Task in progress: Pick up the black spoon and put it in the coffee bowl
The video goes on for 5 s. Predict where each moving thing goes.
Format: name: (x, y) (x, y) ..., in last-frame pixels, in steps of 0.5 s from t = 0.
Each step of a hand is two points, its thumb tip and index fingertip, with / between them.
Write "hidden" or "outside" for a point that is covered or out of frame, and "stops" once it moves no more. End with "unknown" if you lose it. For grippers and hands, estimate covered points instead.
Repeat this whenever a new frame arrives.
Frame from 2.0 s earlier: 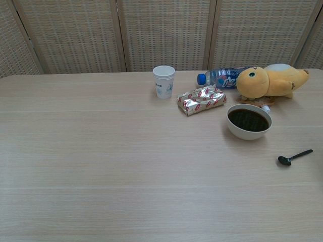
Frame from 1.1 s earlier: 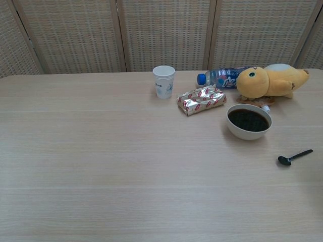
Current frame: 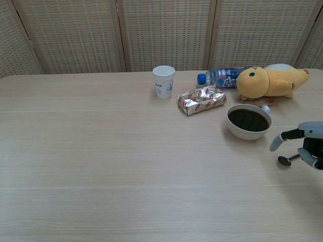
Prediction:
black plastic spoon: (294, 157) (294, 157) (294, 148) (289, 149) (289, 150) (289, 151) (290, 151) (299, 155) (311, 164) stops
five-fingered robot hand: (298, 149)/(271, 150) (303, 158)/(278, 159) (306, 161)/(282, 163) (320, 160)/(304, 158) (322, 148)/(320, 146) (322, 154)/(310, 151) (322, 159)/(310, 156) (322, 162)/(316, 158) (322, 161)/(320, 152) (322, 157)/(318, 142) (320, 153)/(307, 135)

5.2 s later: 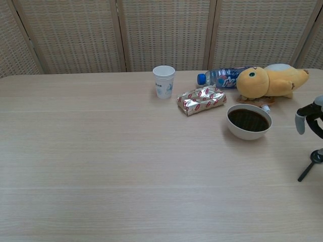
black plastic spoon: (311, 165) (311, 165) (311, 165) (311, 165) (311, 165) (311, 164) (310, 164) (307, 163) (300, 161) (299, 162) (298, 159)
five-fingered robot hand: (318, 152)/(301, 134) (309, 160)/(297, 147) (306, 169)/(297, 159) (311, 176)/(301, 167) (309, 177)/(301, 169) (305, 175)/(296, 168) (303, 175)/(294, 169) (301, 174)/(294, 172) (299, 173)/(295, 173) (299, 174)/(296, 174) (296, 169)/(294, 169)

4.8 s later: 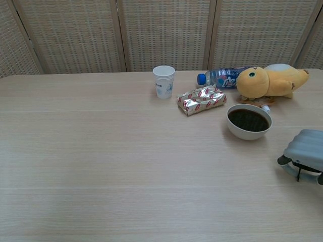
black plastic spoon: (301, 164) (295, 153) (273, 119) (253, 107) (246, 116) (242, 119) (240, 121) (244, 118) (235, 118) (246, 121) (237, 118)
five-fingered robot hand: (300, 175)/(297, 175) (293, 162)/(290, 162) (267, 121)/(264, 120) (245, 102)/(242, 101) (238, 111)/(235, 111) (234, 115)/(231, 115) (232, 118)/(229, 117) (236, 114)/(234, 113) (225, 114)/(222, 113) (238, 118)/(235, 118) (228, 114)/(226, 113)

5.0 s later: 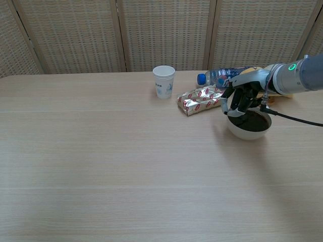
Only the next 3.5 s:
black plastic spoon: (237, 118) (242, 125) (237, 119) (237, 124) (241, 122) (242, 122) (240, 122) (239, 122)
five-fingered robot hand: (228, 113)/(225, 112) (234, 123)/(232, 123) (228, 116)/(226, 115) (226, 122)/(224, 121) (233, 119)/(230, 118) (234, 118)/(231, 115) (234, 121)/(228, 111) (248, 108)/(242, 93)

